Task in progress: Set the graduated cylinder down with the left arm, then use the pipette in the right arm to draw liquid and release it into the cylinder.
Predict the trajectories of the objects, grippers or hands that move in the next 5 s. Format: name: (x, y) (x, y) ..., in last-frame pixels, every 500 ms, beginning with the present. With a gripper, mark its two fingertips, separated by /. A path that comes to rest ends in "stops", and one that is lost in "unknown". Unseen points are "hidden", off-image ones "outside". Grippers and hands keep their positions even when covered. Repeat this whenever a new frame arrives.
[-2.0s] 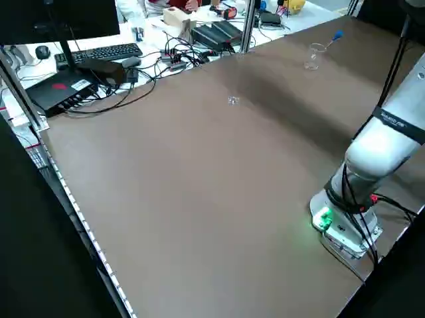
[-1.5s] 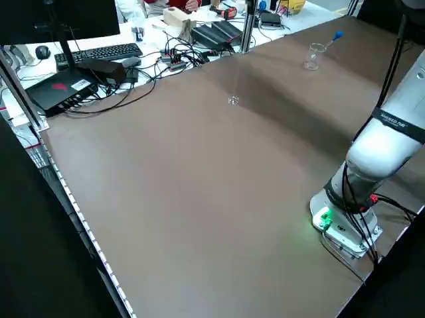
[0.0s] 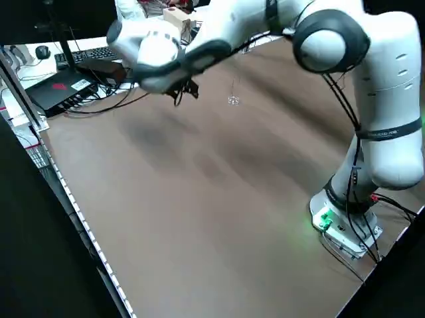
clear glass graduated cylinder: (236, 79) (236, 79) (236, 79) (236, 79) (236, 79) (236, 79) (236, 79) (236, 79) (236, 79) (236, 79) (248, 76)
left gripper: (181, 64)/(193, 73) (195, 69)/(207, 81) (205, 72)/(217, 84) (215, 75)/(227, 87) (221, 75)/(233, 87) (226, 74)/(237, 85) (229, 73)/(239, 83) (233, 73)/(241, 81) (234, 73)/(240, 80) (235, 74)/(239, 80) (246, 70)/(250, 76)

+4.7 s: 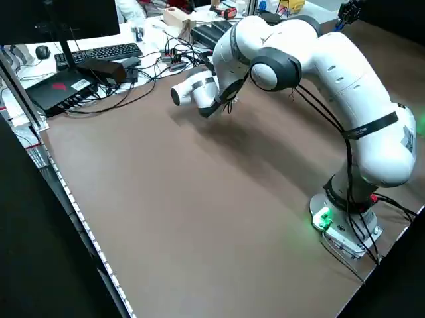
clear glass graduated cylinder: (236, 79) (257, 72) (278, 65) (288, 63) (291, 64) stops
pipette with blue bulb: (327, 41) hidden hidden hidden (341, 22) (341, 21) hidden hidden hidden hidden (337, 14)
left gripper: (235, 74)/(239, 79) (256, 67)/(260, 72) (277, 60)/(281, 65) (287, 57)/(291, 63) (289, 58)/(295, 65) (286, 56)/(297, 67) (275, 50)/(290, 62) (262, 42)/(279, 53) (248, 34)/(267, 44) (231, 37)/(254, 41) (213, 44)/(240, 40)
right gripper: (338, 24)/(341, 26) (341, 19)/(344, 22) (344, 15)/(347, 18) (347, 10)/(351, 12) (351, 4)/(355, 7) (353, 2)/(356, 5) outside outside outside outside outside

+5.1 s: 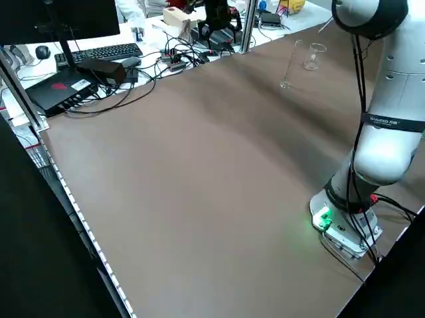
pipette with blue bulb: (337, 14) (338, 13) (334, 12) (329, 10) (326, 12) (323, 14) (323, 16) (322, 18) stops
left gripper: (209, 46)/(236, 40) (230, 44)/(252, 38) (238, 41)/(257, 35) (242, 37)/(260, 32) (251, 29)/(268, 25) (259, 22)/(276, 17) (260, 18)/(276, 13) (260, 15)/(276, 10) stops

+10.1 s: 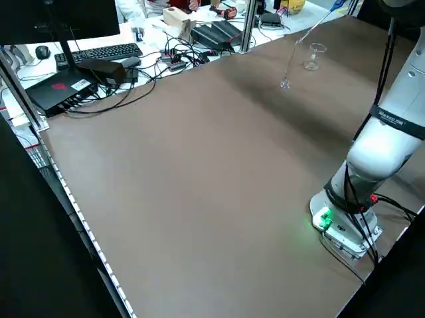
pipette with blue bulb: (321, 20) (321, 20) (321, 20) (321, 20) (321, 20) (321, 20) (322, 17) (324, 15) (326, 8) (330, 7) (332, 13)

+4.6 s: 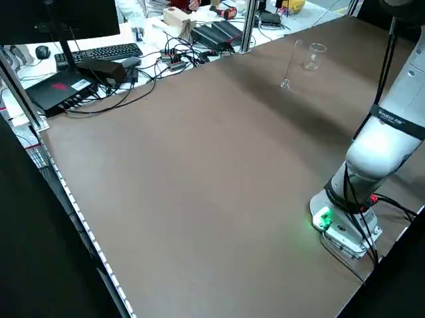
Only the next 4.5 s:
pipette with blue bulb: (331, 7) (332, 15) (332, 23) (329, 31) (325, 37) (324, 39) (324, 42) (324, 44) stops
right gripper: outside outside (343, 9)/(347, 11) (339, 13)/(343, 16) (334, 19)/(339, 22) (333, 22)/(338, 25) (332, 25)/(338, 29) outside outside outside

